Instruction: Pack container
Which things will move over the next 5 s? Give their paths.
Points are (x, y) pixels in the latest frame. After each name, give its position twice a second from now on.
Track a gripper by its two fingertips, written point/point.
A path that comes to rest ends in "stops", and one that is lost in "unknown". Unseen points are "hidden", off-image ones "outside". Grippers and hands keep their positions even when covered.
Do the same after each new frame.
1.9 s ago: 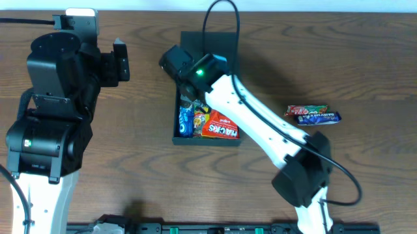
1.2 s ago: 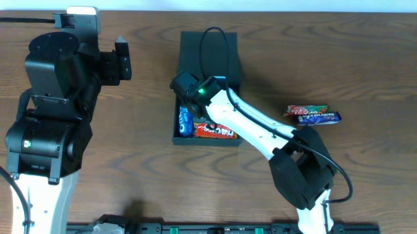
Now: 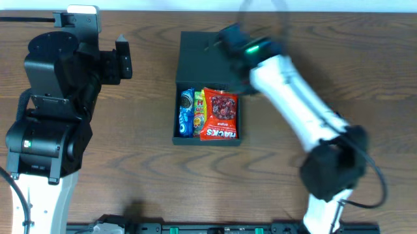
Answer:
red and green chocolate bar: hidden (306, 110) (306, 110) (305, 109) (304, 106) (283, 100) (233, 94) (188, 93) (189, 110) (192, 119) (193, 120)
right gripper: (237, 90)/(244, 86) (308, 98)/(318, 90) (311, 109)/(302, 95) (307, 114)/(299, 100) (305, 114)/(298, 101) (285, 108)/(282, 99) (237, 106)/(238, 97) (187, 104)/(197, 101) (183, 112)/(197, 110) (213, 95)/(229, 96) (282, 107)/(275, 98)

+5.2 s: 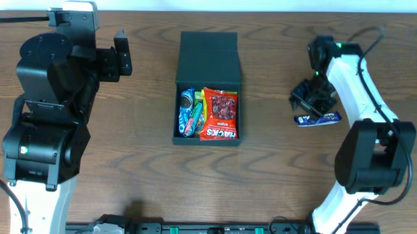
blue Dairy Milk bar: (318, 119) (318, 119) (312, 108) (298, 80) (211, 88) (189, 102) (191, 109) (196, 111) stops
left gripper: (121, 28)/(53, 34) (121, 28)/(53, 34) (121, 27)/(53, 33) (120, 26)/(52, 32) (120, 25)/(52, 32) (120, 27)/(52, 33) (126, 35)/(62, 38) (151, 51)/(105, 52) (154, 64)/(146, 64) (166, 70)/(163, 73) (176, 70)/(174, 72)
right gripper: (311, 117)/(293, 102) (312, 124)/(298, 108) (308, 117)/(298, 102) (297, 88)/(289, 78) (207, 99)/(217, 98) (184, 110)/(195, 109) (198, 107)/(208, 105) (265, 74)/(264, 70) (262, 86)/(260, 82) (246, 89)/(244, 86) (243, 85)/(242, 82)

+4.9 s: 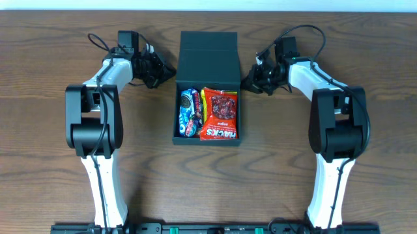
dark green box with hinged lid: (208, 90) (209, 90) (210, 82) (209, 90) (207, 113) stops
left gripper: (175, 72)/(173, 74) (180, 62)/(178, 65) (177, 40)/(176, 50) (171, 39)/(169, 52) (162, 71)/(161, 75) (146, 97)/(143, 105) (142, 151)/(134, 170) (163, 183)/(138, 187) (159, 177)/(130, 181) (134, 149)/(84, 158) (136, 146)/(87, 155)
right gripper: (242, 87)/(241, 84) (245, 77)/(244, 73) (249, 64)/(248, 57) (253, 70)/(254, 61) (263, 82)/(262, 77) (273, 104)/(269, 96) (281, 169)/(281, 150) (269, 195)/(298, 191) stops

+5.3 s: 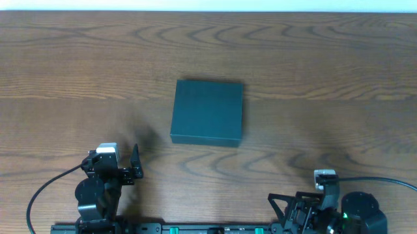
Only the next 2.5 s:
right gripper: (269, 194)/(298, 192) (273, 184)/(307, 173) (275, 175)/(313, 156) (268, 169)/(308, 155) (265, 167)/(306, 155) (265, 167)/(306, 155)

